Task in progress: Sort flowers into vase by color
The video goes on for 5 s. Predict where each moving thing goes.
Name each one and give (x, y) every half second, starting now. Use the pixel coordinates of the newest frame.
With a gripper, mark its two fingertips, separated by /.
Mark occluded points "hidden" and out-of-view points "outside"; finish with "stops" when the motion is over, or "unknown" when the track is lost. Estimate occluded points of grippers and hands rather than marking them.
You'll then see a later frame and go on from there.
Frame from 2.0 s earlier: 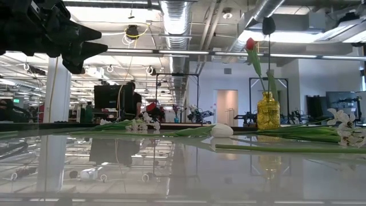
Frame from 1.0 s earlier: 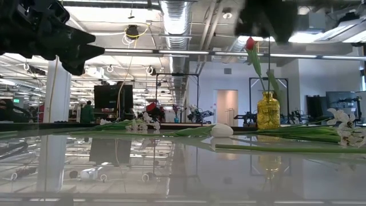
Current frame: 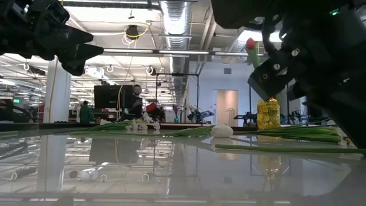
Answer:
red tulip: (309, 150) (326, 117) (249, 49) (266, 30) (284, 12) (299, 10) (314, 20) (315, 31) (307, 42) (299, 54) (294, 61)
robot's left gripper: (102, 50)/(93, 39) (102, 51)/(94, 41) (102, 55)/(94, 46) (102, 55)/(94, 46) (102, 55)/(94, 46) (104, 59)/(97, 51) (105, 64)/(102, 55) (105, 69)/(103, 60) (104, 74)/(103, 65) stops
robot's right gripper: outside (341, 131)/(340, 131) outside outside outside outside (305, 28)/(305, 28) (298, 47)/(298, 47) (295, 60)/(295, 60) stops

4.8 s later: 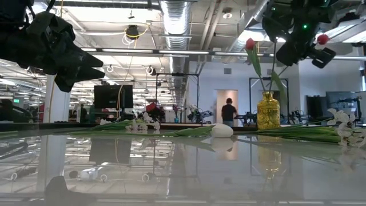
red tulip: (296, 58) (290, 64) (292, 65) (298, 62) (303, 59) (303, 55) (305, 46) (310, 24) (276, 7) (217, 22) (169, 49)
yellow glass vase: (268, 112) (267, 113) (274, 113) (273, 113) (273, 113) (276, 113) stops
red tulip: (258, 70) (257, 72) (271, 73) (269, 74) (269, 74) (273, 76) stops
robot's left gripper: (104, 74)/(102, 65) (104, 74)/(102, 65) (103, 76)/(102, 68) (104, 77)/(102, 68) (104, 77)/(102, 68) (103, 79)/(102, 71) (103, 79)/(102, 71) (103, 79)/(102, 71) (107, 62)/(106, 52) (115, 45)/(109, 32) (143, 51)/(140, 38)
robot's right gripper: (293, 60)/(293, 60) (288, 67)/(288, 67) (286, 68)/(286, 68) (295, 61)/(295, 61) (301, 63)/(301, 63) (298, 66)/(298, 66) (295, 48)/(295, 48) (293, 31)/(293, 31) (261, 8)/(261, 8) (191, 1)/(191, 1) (160, 50)/(160, 50)

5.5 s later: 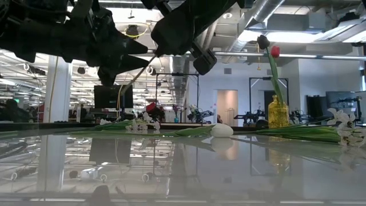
red tulip: (157, 56) (153, 56) (149, 55) (145, 51) (141, 40) (138, 30) (136, 27) (166, 19) (244, 18) (291, 26) (299, 34)
robot's left gripper: (149, 63)/(148, 52) (146, 71)/(147, 61) (148, 70)/(148, 59) (149, 66)/(149, 65) (146, 71)/(146, 71) (145, 41)/(145, 41) (144, 36)/(144, 36) (143, 40)/(143, 38) (142, 54)/(141, 48) (142, 55)/(142, 49) (147, 53)/(147, 46)
robot's right gripper: (159, 53)/(159, 53) (158, 55)/(158, 55) (150, 49)/(150, 49) (151, 51)/(149, 47) (170, 69)/(164, 59) (154, 33)/(150, 40) (138, 12)/(136, 18) (148, 24)/(148, 25) (249, 25)/(249, 25) (302, 28)/(302, 28) (297, 36)/(297, 36)

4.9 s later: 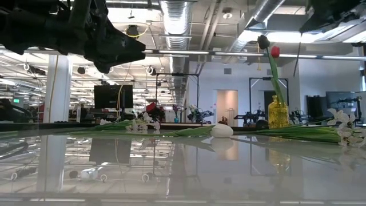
red tulip: (301, 33) (294, 35) (287, 37) (281, 43) (277, 53) (275, 60) (274, 66) (272, 72) stops
robot's left gripper: (146, 55)/(146, 49) (150, 48)/(149, 40) (149, 55)/(147, 48) (149, 55)/(147, 48) (148, 59)/(146, 52) (148, 61)/(145, 54) (147, 62)/(145, 56) (131, 74)/(124, 59) outside outside outside
robot's right gripper: (299, 33)/(299, 33) (291, 51)/(291, 51) (281, 54)/(281, 54) (277, 56)/(277, 56) (274, 68)/(274, 68) (280, 76)/(284, 76) (292, 62)/(295, 62) (300, 22)/(296, 30) outside/(294, 0) (295, 21)/(280, 33) (303, 13)/(287, 25)

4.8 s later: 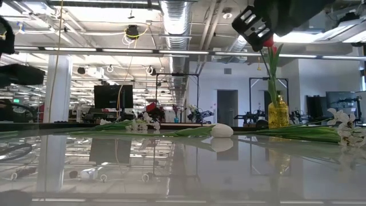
black tulip: (6, 135) (3, 134) (46, 46) (76, 20) (108, 16) (136, 16) (149, 18) hidden hidden (280, 33) (286, 43)
robot's left gripper: outside outside (11, 86)/(11, 86) outside outside outside outside (157, 2)/outside (131, 45)/(125, 40) (120, 55)/(115, 52) (115, 48)/(108, 43)
robot's right gripper: (300, 20)/(284, 32) outside outside (259, 14)/(243, 23) outside outside outside (186, 4)/(186, 4) (255, 31)/(255, 31) (277, 53)/(278, 53) (283, 63)/(283, 64)

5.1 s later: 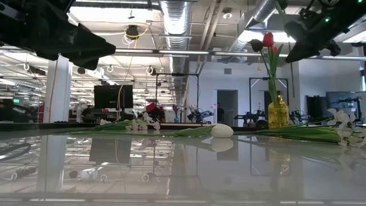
black tulip: (288, 45) (283, 47) (278, 49) (275, 52) (278, 60) (281, 67) (281, 72) stops
robot's left gripper: (115, 48)/(107, 44) (119, 49)/(111, 47) (117, 58)/(110, 58) (117, 58)/(110, 58) (117, 58)/(109, 57) (117, 58)/(109, 57) (117, 58)/(110, 57) (116, 61)/(109, 61) (125, 69)/(124, 67) (90, 105)/(93, 106) (89, 129)/(95, 130)
robot's right gripper: (285, 62)/(285, 62) (281, 49)/(281, 49) (273, 65)/(273, 65) (272, 65)/(272, 65) (270, 74)/(271, 74) (277, 79)/(284, 79) (281, 81)/(292, 81) (292, 69)/(303, 76) (297, 62)/(304, 72) (293, 70)/(294, 81) (300, 74)/(298, 85)

